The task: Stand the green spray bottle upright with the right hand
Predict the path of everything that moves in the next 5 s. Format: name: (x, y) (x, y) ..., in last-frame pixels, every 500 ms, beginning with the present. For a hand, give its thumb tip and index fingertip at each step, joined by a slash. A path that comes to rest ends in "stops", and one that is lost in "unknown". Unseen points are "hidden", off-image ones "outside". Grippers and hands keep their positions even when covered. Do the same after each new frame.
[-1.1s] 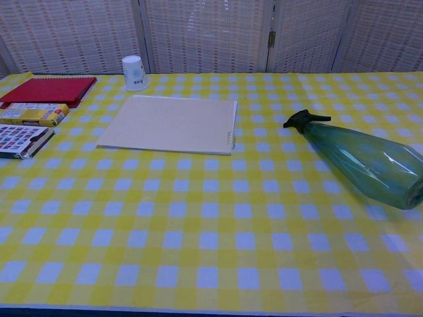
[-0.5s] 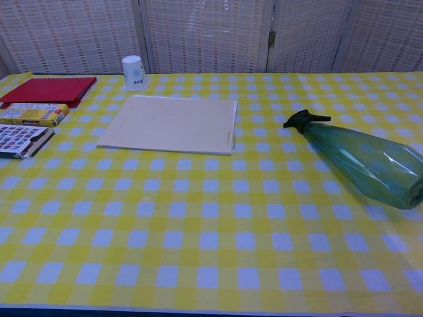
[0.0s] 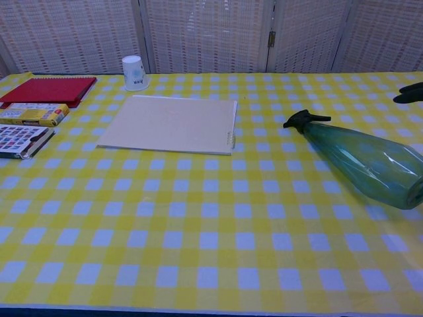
green spray bottle: (367, 159) (367, 159) (371, 148) (374, 139) (374, 140) (374, 141) (374, 141) (373, 141) (374, 128) (377, 105) (387, 110)
right robot hand: (422, 168)/(393, 100) (362, 177)/(327, 113) (395, 179)/(363, 122) (420, 151)/(395, 96) (390, 143)/(368, 95) (354, 147)/(337, 107) (338, 155)/(324, 118) (336, 151)/(328, 118) (337, 125)/(337, 97) (344, 88)/(352, 65) (366, 94)/(363, 77)

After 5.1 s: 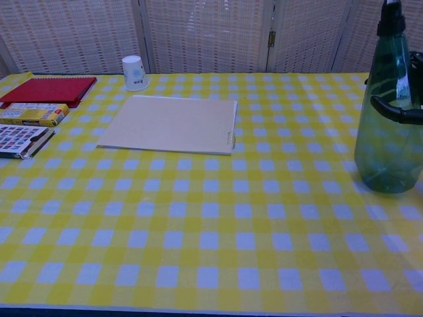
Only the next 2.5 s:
green spray bottle: (389, 113) (404, 126) (411, 137) (414, 143) stops
right robot hand: (371, 98)/(365, 82) (392, 113)/(383, 81) outside outside outside outside

